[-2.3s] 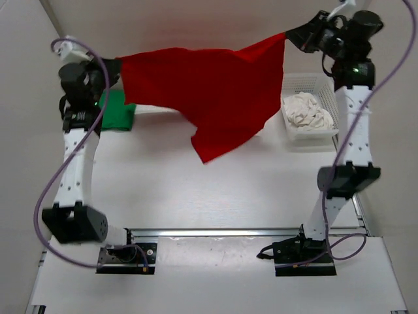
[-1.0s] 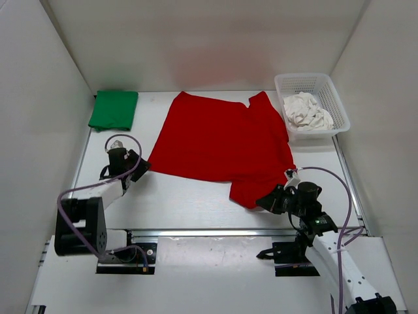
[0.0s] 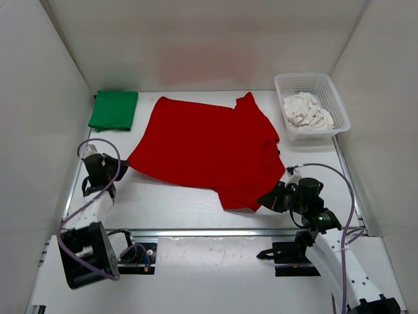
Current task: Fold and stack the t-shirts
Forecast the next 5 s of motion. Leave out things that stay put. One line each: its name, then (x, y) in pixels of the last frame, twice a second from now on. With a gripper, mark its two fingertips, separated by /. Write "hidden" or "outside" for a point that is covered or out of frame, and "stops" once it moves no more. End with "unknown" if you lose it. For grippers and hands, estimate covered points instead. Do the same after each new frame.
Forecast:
red t-shirt: (213, 148) (210, 147) (222, 146) (235, 145) (219, 120) (204, 96) (204, 113) (206, 142) (208, 148) (210, 151) (211, 145)
robot's left gripper: (128, 162)/(128, 162) (136, 155)/(136, 155) (97, 63)/(97, 63) (118, 85)/(118, 85) (137, 93)/(137, 93) (109, 51)/(109, 51) (128, 134)/(128, 134) (138, 179)/(138, 179) (137, 178)/(137, 178) (136, 169)/(136, 169) (133, 156)/(133, 156)
robot's right gripper: (257, 200)/(258, 201) (267, 180)/(268, 181) (306, 52)/(309, 52) (304, 32)/(308, 31) (271, 53)/(273, 53) (293, 4)/(295, 3) (272, 149)/(273, 149) (261, 195)/(262, 195) (260, 202)/(262, 202) (269, 168)/(271, 169) (264, 143)/(265, 143)

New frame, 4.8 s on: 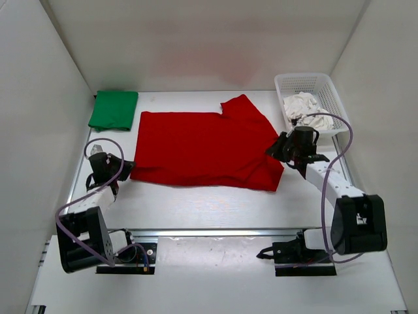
red t-shirt: (210, 147) (211, 144) (211, 143) (211, 143) (211, 143) (211, 143) (211, 143) (210, 144) (207, 149) (211, 162) (214, 163)
robot's left gripper: (134, 163)/(134, 163) (132, 149)/(132, 149) (135, 146)/(135, 146) (132, 147)/(134, 144) (135, 173)/(138, 168) (139, 168)/(140, 167) (138, 166)/(138, 166) (137, 170)/(137, 170) (135, 179)/(135, 179) (138, 190)/(138, 190) (160, 173)/(160, 173)
robot's right gripper: (266, 151)/(267, 151) (264, 138)/(266, 139) (264, 138)/(265, 139) (265, 134)/(270, 137) (272, 168)/(277, 171) (273, 173)/(275, 174) (277, 166)/(281, 169) (260, 165)/(262, 166) (261, 183)/(262, 184) (268, 188)/(271, 189) (246, 184)/(252, 185)

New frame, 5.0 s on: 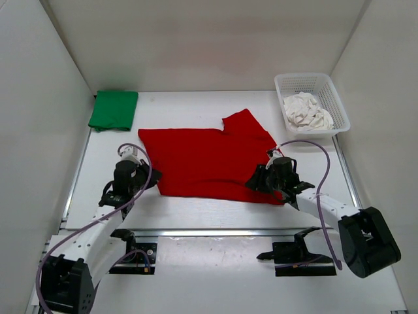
robot's left gripper: (160, 172)/(160, 172) (130, 183)/(139, 176) (142, 179)/(146, 176) (133, 186)/(137, 180) (133, 193)/(137, 186) (162, 176)/(168, 173) (180, 182)/(185, 180) (172, 183)/(178, 181) (180, 184)/(185, 183) (188, 186)/(194, 185) (196, 190)/(202, 190)
robot's right gripper: (245, 184)/(252, 185) (246, 182)/(252, 183) (245, 183)/(253, 184) (243, 181)/(247, 182) (231, 159)/(234, 160) (234, 155)/(236, 156) (243, 168)/(244, 169) (239, 162)/(240, 162) (229, 170)/(230, 171) (231, 169)/(234, 169) (239, 191)/(240, 191)

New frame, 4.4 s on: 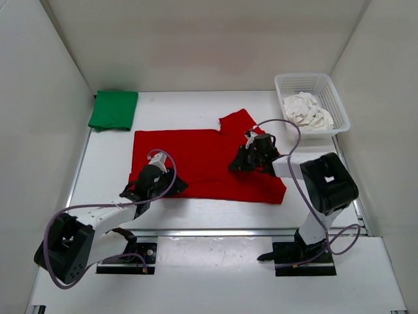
red t-shirt: (210, 165) (212, 169) (214, 173) stops
robot's left gripper: (182, 186)/(188, 185) (196, 189)/(201, 189) (196, 203)/(202, 203) (153, 138)/(156, 136) (134, 140)/(144, 135) (137, 138)/(145, 135) (142, 138)/(145, 137) (144, 139)/(144, 139) (147, 137)/(147, 137) stops
robot's right gripper: (228, 168)/(230, 168) (237, 188)/(238, 188) (243, 202)/(245, 202) (238, 183)/(241, 183) (232, 195)/(235, 194) (231, 193)/(234, 192) (235, 184)/(238, 183) (240, 150)/(244, 150) (250, 121)/(255, 122) (246, 115)/(253, 116) (245, 120)/(252, 120)

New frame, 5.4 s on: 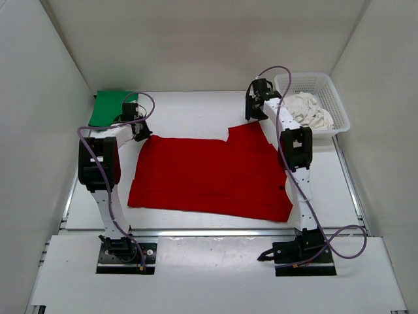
red t-shirt: (215, 175) (215, 175) (215, 175) (215, 175) (214, 176) (212, 177) (211, 181) (212, 186) stops
robot's left gripper: (149, 136)/(149, 136) (150, 136)/(150, 136) (146, 135)/(146, 135) (146, 135)/(146, 135) (147, 136)/(147, 136) (144, 135)/(144, 135) (136, 141)/(136, 141) (130, 152)/(130, 152) (130, 172)/(130, 172) (123, 166)/(124, 165) (167, 172)/(167, 172)
robot's right gripper: (248, 120)/(258, 120) (250, 115)/(259, 115) (253, 118)/(262, 119) (254, 121)/(257, 122) (257, 117)/(259, 117) (264, 147)/(266, 147) (270, 160)/(271, 160) (277, 178)/(279, 178) (270, 195)/(272, 196) (269, 193)/(273, 195) (242, 177)/(250, 177)

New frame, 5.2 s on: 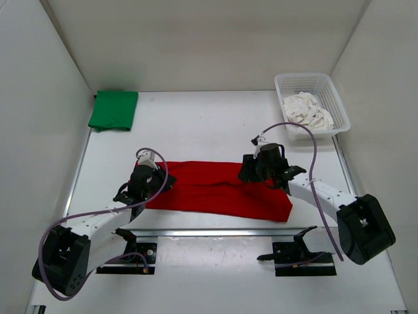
robot's left gripper: (175, 178)/(175, 178) (180, 185)/(180, 185) (179, 183)/(179, 183) (166, 170)/(167, 170) (166, 165)/(166, 165) (170, 163)/(170, 163) (172, 167)/(172, 167) (173, 167)/(173, 167) (173, 166)/(173, 166) (171, 166)/(171, 166) (167, 162)/(167, 162)
robot's right gripper: (239, 176)/(248, 175) (241, 183)/(242, 183) (243, 193)/(244, 193) (241, 201)/(246, 200) (249, 191)/(254, 190) (242, 199)/(246, 198) (235, 205)/(241, 202) (237, 201)/(242, 199) (233, 197)/(234, 196) (224, 205)/(229, 203) (265, 178)/(269, 180)

